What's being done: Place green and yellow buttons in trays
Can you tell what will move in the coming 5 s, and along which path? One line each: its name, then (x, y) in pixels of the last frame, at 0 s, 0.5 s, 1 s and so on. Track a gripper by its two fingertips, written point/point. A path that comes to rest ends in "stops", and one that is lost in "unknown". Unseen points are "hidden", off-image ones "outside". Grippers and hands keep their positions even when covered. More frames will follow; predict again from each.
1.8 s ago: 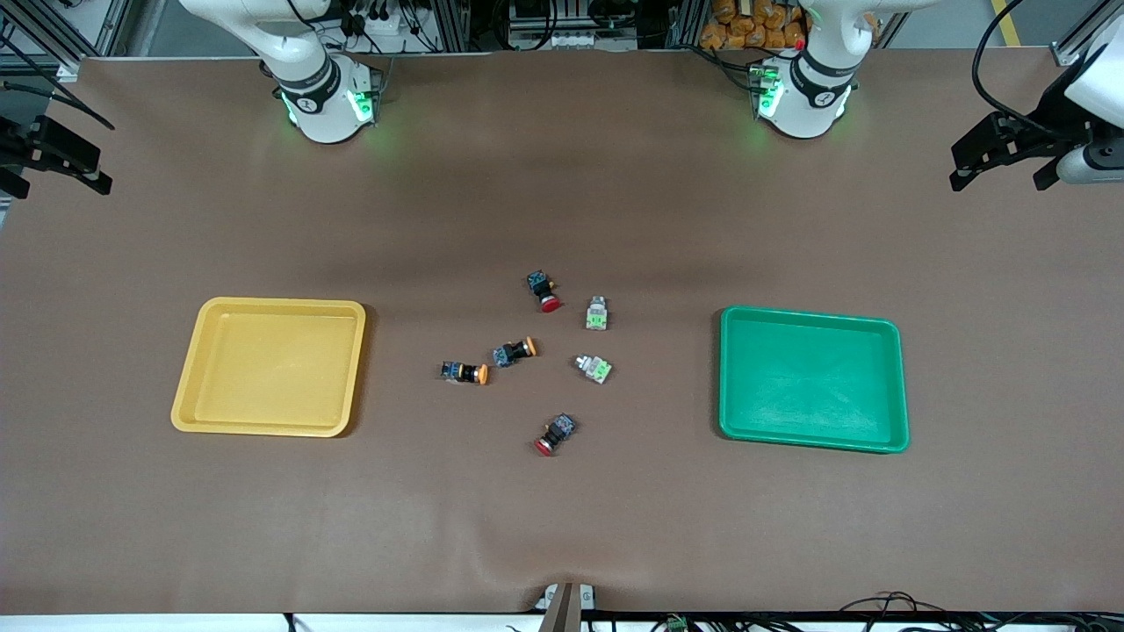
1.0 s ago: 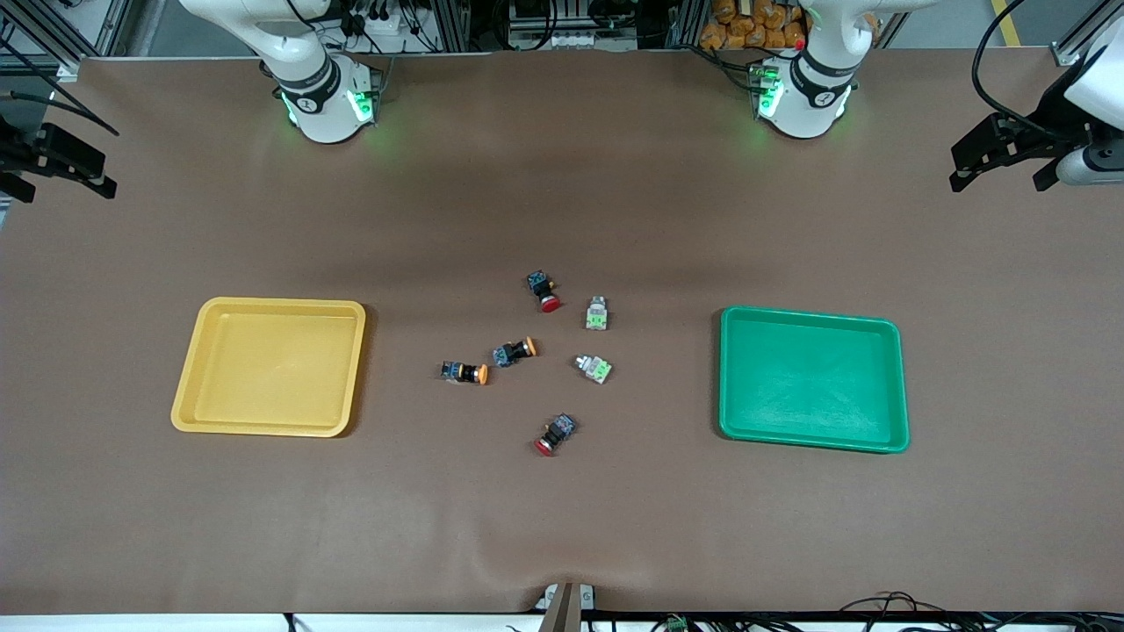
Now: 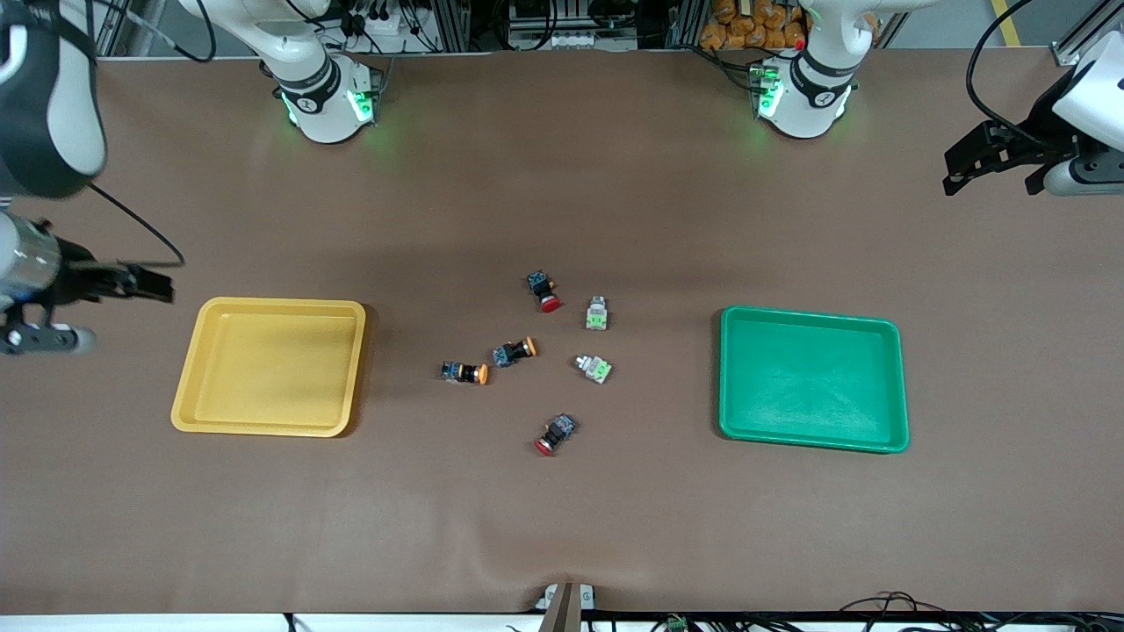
yellow-capped push button: (464, 372) (464, 372) (464, 372) (464, 372) (464, 372) (464, 372) (444, 366) (345, 362) (251, 360) stops
robot's left gripper: (947, 194)/(1022, 192) (929, 207)/(1002, 206) (851, 251)/(917, 243) (727, 311)/(780, 290) (667, 344)/(712, 320) (615, 370)/(653, 341) (595, 380)/(630, 351) (583, 381)/(616, 352) (586, 378)/(607, 359) (610, 399)/(626, 386) (712, 419)/(730, 404)
robot's right gripper: (100, 294)/(167, 294) (231, 316)/(282, 339) (354, 339)/(388, 378) (427, 361)/(446, 404) (437, 357)/(455, 399) (447, 362)/(458, 388) (424, 366)/(432, 381) (302, 369)/(314, 380) (237, 371)/(250, 378) (222, 371)/(241, 378) (225, 365)/(262, 382)

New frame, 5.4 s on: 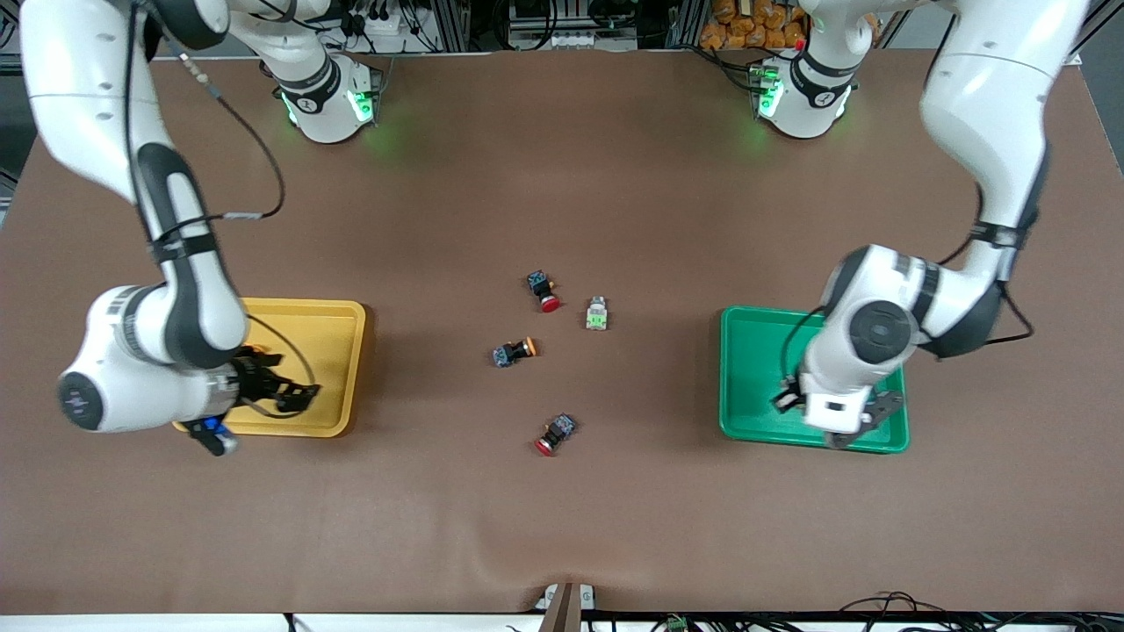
yellow-capped push button: (515, 351) (515, 351) (515, 351) (515, 351) (489, 353) (386, 361) (310, 369) (299, 370) stops
robot's left gripper: (789, 402)/(808, 389) (840, 385)/(858, 373) (848, 395)/(886, 368) (838, 393)/(884, 367) (767, 376)/(814, 352) (687, 355)/(730, 331) (626, 344)/(665, 320) (593, 329)/(631, 307) (584, 324)/(622, 304) (585, 324)/(621, 304) (594, 327)/(610, 318)
robot's right gripper: (283, 360)/(318, 389) (397, 343)/(427, 382) (469, 345)/(496, 383) (496, 342)/(521, 376) (491, 353)/(503, 369) (366, 366)/(382, 379) (288, 372)/(305, 381) (276, 374)/(299, 384) (221, 406)/(264, 422) (159, 403)/(210, 415) (83, 309)/(148, 321)

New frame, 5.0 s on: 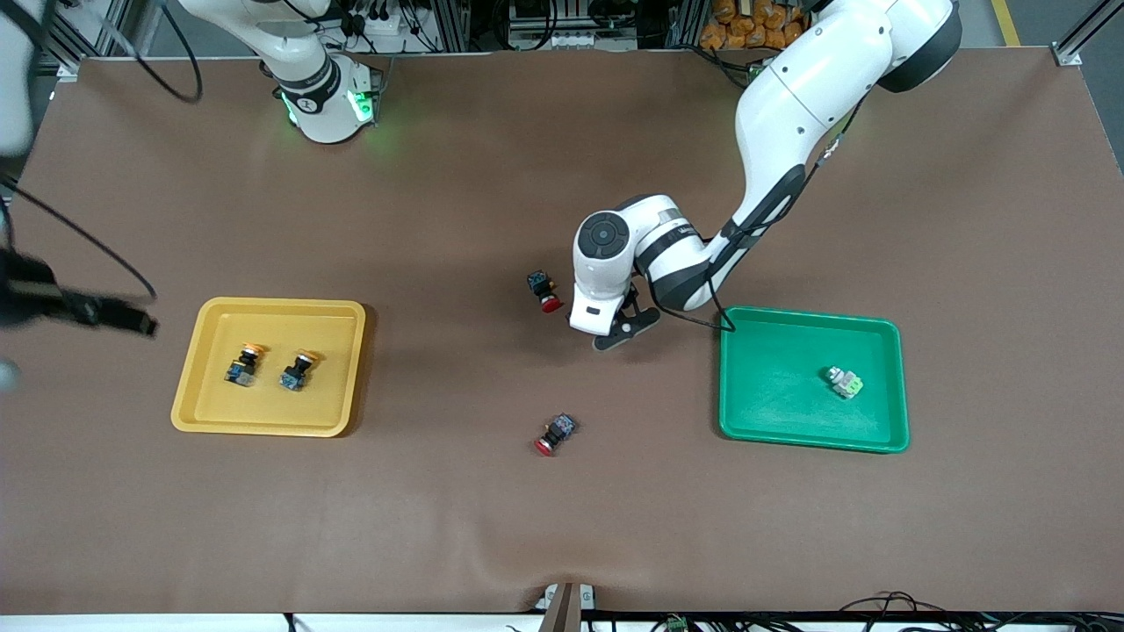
robot's left gripper: (593, 326)/(610, 317) (626, 352)/(642, 341) (692, 367)/(709, 353) (770, 374)/(788, 361) (810, 378)/(828, 367) (810, 400)/(840, 379) (860, 412)/(906, 384) (923, 364)/(979, 339) (946, 315)/(1016, 297) (967, 251)/(1040, 236) (939, 202)/(1010, 190)
robot's right gripper: (88, 318)/(153, 330) (39, 205)/(109, 217) (60, 193)/(129, 202) (40, 199)/(115, 197) stops

